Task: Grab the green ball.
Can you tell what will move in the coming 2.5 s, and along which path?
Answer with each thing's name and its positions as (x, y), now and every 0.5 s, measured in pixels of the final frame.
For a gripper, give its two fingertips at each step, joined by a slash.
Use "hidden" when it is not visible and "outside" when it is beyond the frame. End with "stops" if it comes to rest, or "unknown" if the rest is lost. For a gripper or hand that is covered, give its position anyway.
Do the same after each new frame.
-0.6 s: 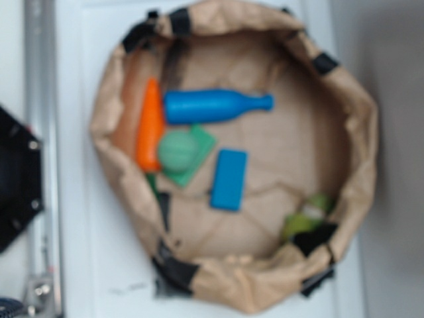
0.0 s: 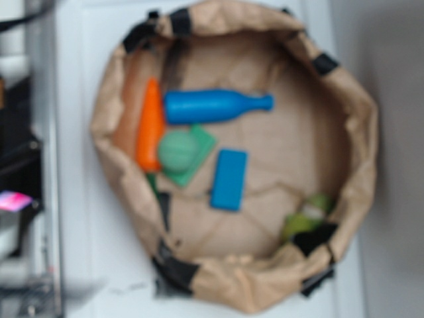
orange toy carrot: (150, 133) (148, 134) (147, 135) (148, 140) (151, 149) (154, 156)
green rectangular block: (189, 155) (189, 155) (189, 155) (191, 157) (194, 160) (196, 163)
black robot gripper: outside outside (187, 129)/(171, 167) (203, 125)/(187, 164) (230, 119)/(214, 159) (252, 114)/(235, 156)

